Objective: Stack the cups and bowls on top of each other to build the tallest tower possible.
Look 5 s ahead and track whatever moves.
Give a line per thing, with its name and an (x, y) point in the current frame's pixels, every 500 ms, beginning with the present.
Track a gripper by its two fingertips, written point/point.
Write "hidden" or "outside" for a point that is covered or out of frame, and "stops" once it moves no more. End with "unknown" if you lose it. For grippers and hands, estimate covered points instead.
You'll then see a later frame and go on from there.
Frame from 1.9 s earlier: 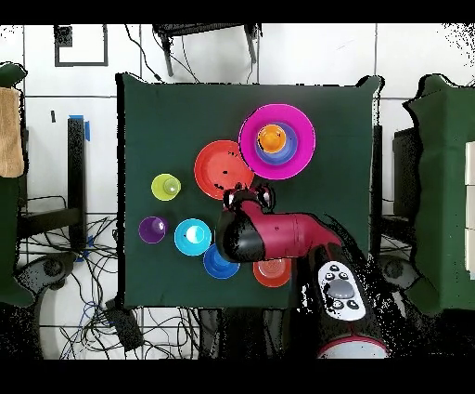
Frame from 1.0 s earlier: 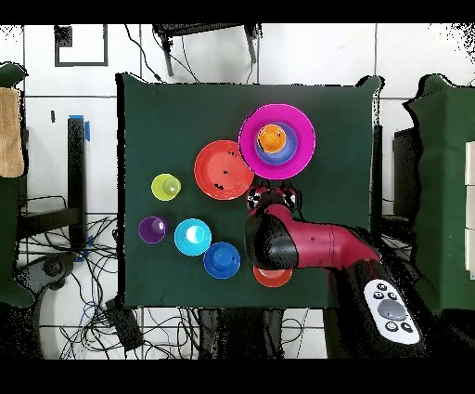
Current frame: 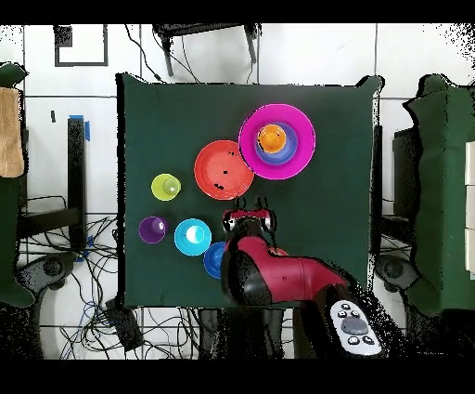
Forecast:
gripper: (240, 199)/(255, 199) (238, 209)/(254, 209) (242, 222)/(258, 222) (243, 233)/(258, 234) (236, 243)/(251, 243) (232, 258)/(246, 258) (228, 269)/(242, 269) (214, 286)/(227, 285) (210, 292)/(223, 290) (215, 289)/(229, 288) (218, 284)/(231, 284)

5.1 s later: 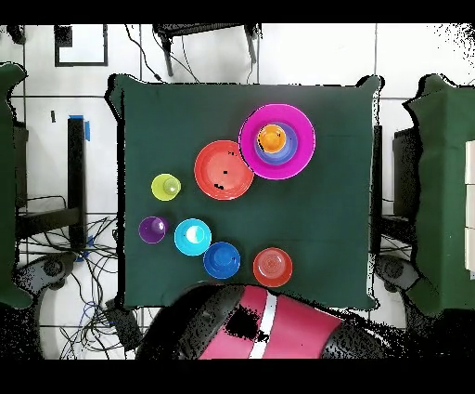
gripper: (218, 284)/(232, 284) (214, 286)/(227, 285) (213, 291)/(226, 290) (216, 290)/(229, 290) (221, 277)/(235, 277) (228, 265)/(243, 265) (228, 265)/(242, 265) (222, 271)/(236, 270) (219, 276)/(233, 276) (226, 272)/(239, 272) (228, 269)/(241, 269)

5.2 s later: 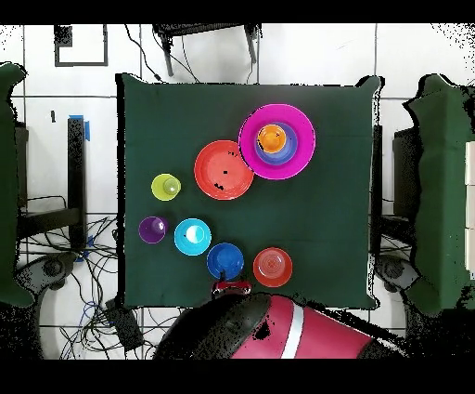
gripper: (225, 271)/(238, 271) (222, 275)/(236, 274) (222, 273)/(236, 273) (227, 269)/(240, 269) (234, 260)/(247, 260) (237, 254)/(251, 254) (237, 255)/(251, 255) (234, 255)/(248, 255) (228, 260)/(241, 259) stops

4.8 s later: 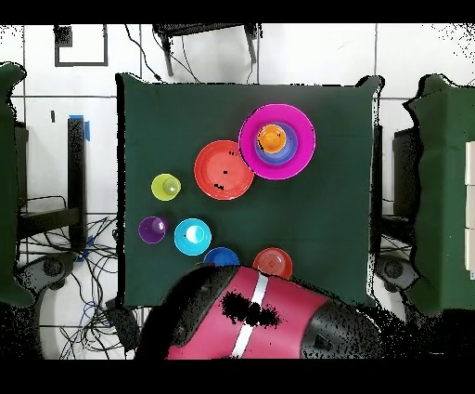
dark blue bowl: (221, 265) (222, 265) (217, 253) (218, 253) (219, 253) (220, 253) (220, 253) (222, 255) (223, 254) (219, 256) (219, 256)
light blue bowl: (193, 236) (193, 236) (193, 218) (204, 219) stops
gripper: (225, 267)/(238, 266) (232, 254)/(236, 253) (235, 252)/(235, 252) (235, 252)/(235, 252) (232, 251)/(238, 250) (228, 251)/(242, 250) (230, 258)/(243, 257) (230, 262)/(243, 262) (232, 262)/(239, 262) (235, 258)/(236, 258) (235, 258)/(236, 258)

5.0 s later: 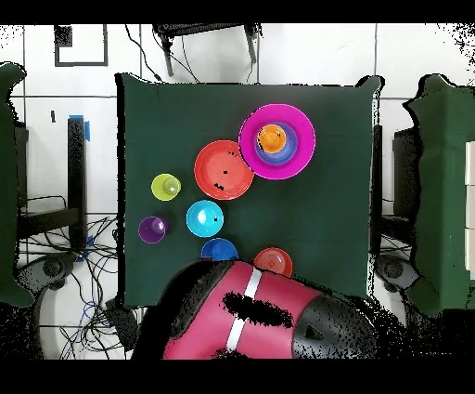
dark blue bowl: (219, 256) (220, 256) (222, 253) (224, 250) (229, 250) (244, 250) (256, 241) (264, 233) (259, 231) (259, 228) (264, 220)
gripper: (235, 258)/(236, 258) (235, 256)/(235, 256) (238, 252)/(238, 252) (240, 249)/(240, 249) (246, 250)/(246, 250) (263, 252)/(263, 252) (275, 241)/(275, 241) (286, 234)/(286, 234) (277, 231)/(277, 231) (279, 228)/(279, 228) (284, 219)/(284, 219)

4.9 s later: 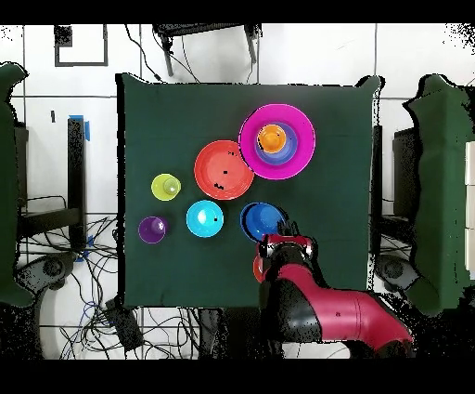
dark blue bowl: (263, 222) (265, 210) (268, 205) (266, 203) (268, 195) (266, 187) (256, 180) (243, 170) (249, 161) (259, 159) (267, 155)
gripper: (284, 221)/(284, 221) (285, 209)/(285, 209) (288, 205)/(288, 205) (286, 203)/(286, 203) (290, 195)/(290, 195) (288, 186)/(288, 186) (278, 178)/(278, 178) (261, 169)/(261, 169) (269, 159)/(269, 159) (279, 160)/(279, 160) (291, 150)/(291, 150)

